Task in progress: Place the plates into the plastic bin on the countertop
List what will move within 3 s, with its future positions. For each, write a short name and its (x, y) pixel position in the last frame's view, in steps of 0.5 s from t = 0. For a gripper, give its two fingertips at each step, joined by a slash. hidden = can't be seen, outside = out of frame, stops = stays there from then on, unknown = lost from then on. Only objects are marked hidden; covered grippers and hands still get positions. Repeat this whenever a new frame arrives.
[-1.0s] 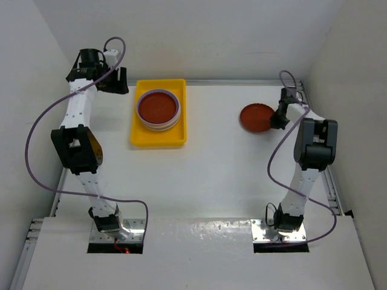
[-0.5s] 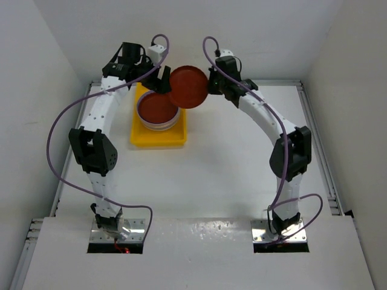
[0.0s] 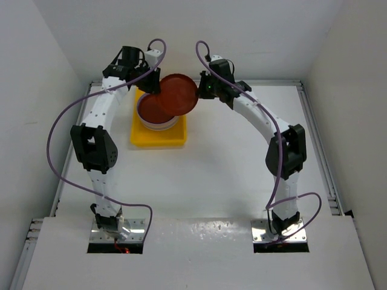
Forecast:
red plate: (177, 94) (161, 100) (157, 105) stops
robot's left gripper: (157, 90)/(160, 91) (151, 95)/(151, 95) (142, 104)/(142, 104) (140, 104)/(144, 104) (126, 93)/(136, 95) (87, 139)/(100, 138) (85, 153)/(100, 152)
robot's right gripper: (197, 93)/(198, 93) (186, 95)/(198, 96) (193, 104)/(205, 105) (200, 103)/(212, 104) (217, 104)/(232, 107) (251, 141)/(267, 149) (249, 150)/(265, 158)

